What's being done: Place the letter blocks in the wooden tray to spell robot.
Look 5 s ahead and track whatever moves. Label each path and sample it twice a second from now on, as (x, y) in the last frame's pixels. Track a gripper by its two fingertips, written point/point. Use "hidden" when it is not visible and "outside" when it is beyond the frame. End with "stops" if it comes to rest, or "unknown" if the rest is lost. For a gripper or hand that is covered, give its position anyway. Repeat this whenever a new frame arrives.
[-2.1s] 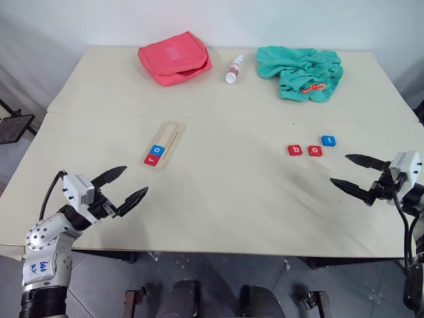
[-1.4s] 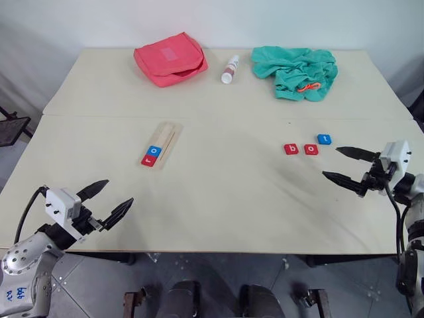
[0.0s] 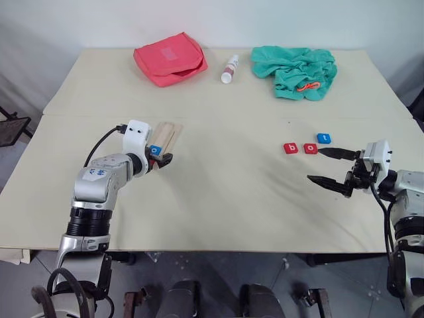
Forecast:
wooden tray: (162, 146) (161, 145) (160, 145) (160, 145) (176, 150) (204, 159) (238, 178) (253, 191) (254, 193) stops
red letter r block: (150, 160) (149, 160) (148, 161) (147, 161) (160, 163) (181, 167) (211, 179) (225, 188) (227, 189) stops
blue letter o block: (155, 150) (154, 150) (153, 151) (153, 151) (168, 155) (192, 162) (224, 177) (238, 188) (240, 190) stops
left gripper: (144, 149)/(172, 155) (144, 150)/(169, 156) (143, 151)/(167, 158) (141, 153)/(164, 160) (153, 155)/(173, 167) (176, 158)/(190, 177) (209, 169)/(217, 193) (225, 178)/(229, 203) (216, 177)/(220, 204) (201, 174)/(203, 205) (187, 175)/(188, 208)
right gripper: (318, 150)/(307, 176) (317, 153)/(307, 178) (317, 151)/(307, 176) (317, 150)/(307, 176) (318, 152)/(308, 177) (321, 155)/(311, 180) (334, 167)/(325, 195) (343, 175)/(333, 204) (346, 171)/(330, 196) (346, 165)/(325, 182) (346, 159)/(320, 173)

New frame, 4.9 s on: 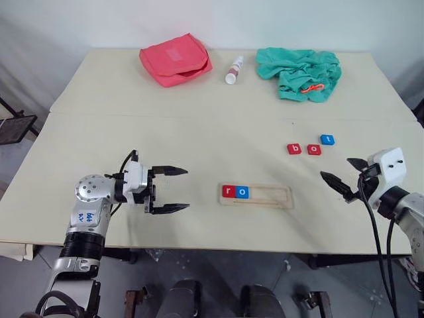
red letter b block: (294, 149) (293, 149) (292, 148) (289, 147) (286, 146) (282, 146) (286, 155) (300, 174) (308, 187) (305, 189) (305, 189)
red letter o block: (314, 150) (313, 149) (312, 149) (309, 148) (307, 147) hidden hidden hidden (307, 146) stops
blue letter t block: (327, 140) (326, 139) (324, 138) (322, 137) hidden hidden hidden hidden (320, 136) stops
left gripper: (188, 172)/(189, 205) (189, 173)/(190, 206) (191, 170)/(193, 204) (195, 168)/(196, 203) (195, 168)/(199, 202) (195, 168)/(199, 203) (195, 169)/(199, 204) (195, 172)/(197, 207) (195, 174)/(196, 209) (196, 175)/(197, 211) (194, 180)/(195, 216)
right gripper: (346, 159)/(320, 172) (339, 155)/(313, 168) (330, 150)/(305, 162) (309, 143)/(286, 153) (293, 141)/(272, 150) (289, 139)/(272, 147) (292, 149)/(279, 156) (307, 171)/(293, 176) (317, 184)/(300, 189) (316, 182)/(296, 190) (309, 174)/(299, 199)

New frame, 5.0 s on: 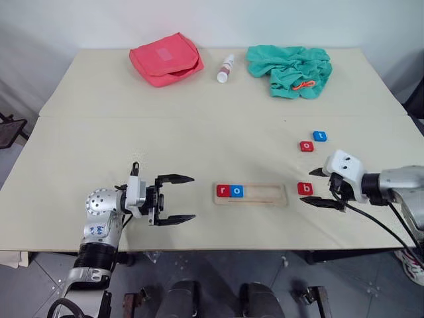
red letter b block: (305, 189) (303, 187) (291, 172) (256, 185) (252, 191) (252, 191) (252, 191) (252, 191) stops
left gripper: (194, 180)/(195, 216) (191, 181)/(194, 218) (191, 176)/(193, 212) (190, 174)/(193, 209) (189, 174)/(192, 210) (190, 174)/(192, 210) (190, 174)/(193, 210) (190, 173)/(193, 208) (191, 171)/(195, 207) (188, 174)/(191, 209) (185, 173)/(188, 206)
right gripper: (309, 174)/(299, 199) (303, 181)/(301, 194) (291, 165)/(288, 179) (256, 178)/(254, 192) (250, 181)/(250, 201) (250, 189)/(250, 202) (250, 198)/(249, 203) (248, 196)/(247, 200) (266, 191)/(262, 196) (325, 165)/(311, 175) (356, 165)/(331, 175)

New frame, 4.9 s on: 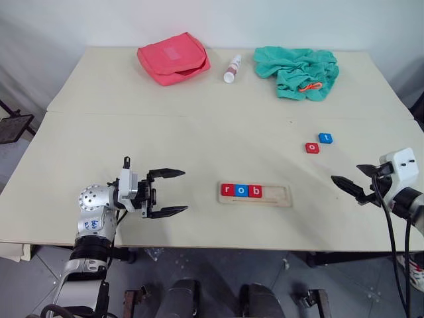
red letter o block: (312, 148) (313, 148) (309, 147) (307, 151) (305, 155) (305, 172) (311, 193) (311, 193) (312, 193) (308, 192) (286, 190)
left gripper: (185, 173)/(188, 207) (185, 172)/(187, 205) (185, 173)/(187, 208) (185, 174)/(188, 210) (186, 176)/(189, 212) stops
right gripper: (356, 166)/(331, 176) (358, 162)/(332, 171) (327, 144)/(303, 152) (321, 149)/(300, 155) (315, 153)/(298, 158) (313, 169)/(296, 173) (323, 189)/(301, 191) (329, 180)/(302, 192) (319, 182)/(305, 198) (307, 185)/(303, 198) (284, 182)/(283, 197)

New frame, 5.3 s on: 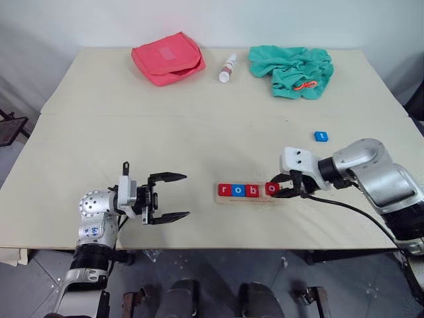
red letter o block: (272, 189) (269, 189) (267, 191) (267, 191) (268, 191) (268, 191) (270, 191) (269, 191) (266, 191) (264, 191) (263, 190)
right gripper: (270, 181)/(271, 195) (264, 179)/(266, 200) (263, 178)/(265, 202) (271, 178)/(270, 192) (278, 177)/(276, 182) (313, 169)/(301, 182) (352, 165)/(328, 178) (359, 153)/(332, 161) (346, 139)/(320, 145) (329, 135)/(306, 142) (322, 133)/(299, 139)

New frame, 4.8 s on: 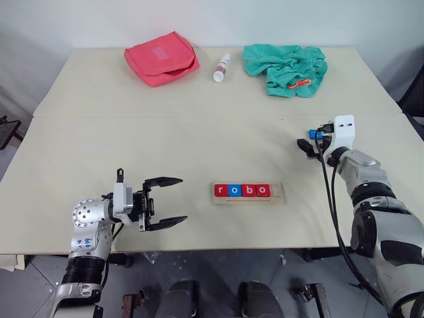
blue letter t block: (315, 134) (315, 134) (314, 134) (312, 140) (318, 164) (318, 178) (319, 183) (320, 182) (318, 185) stops
right gripper: (319, 132)/(297, 140) (322, 134)/(300, 138) (321, 135)/(300, 136) (320, 141)/(305, 142) (327, 164)/(311, 167) (326, 179)/(311, 182) (326, 183)/(311, 186) (328, 182)/(312, 186) (332, 184)/(306, 189) (327, 181)/(307, 194) (320, 178)/(315, 196)

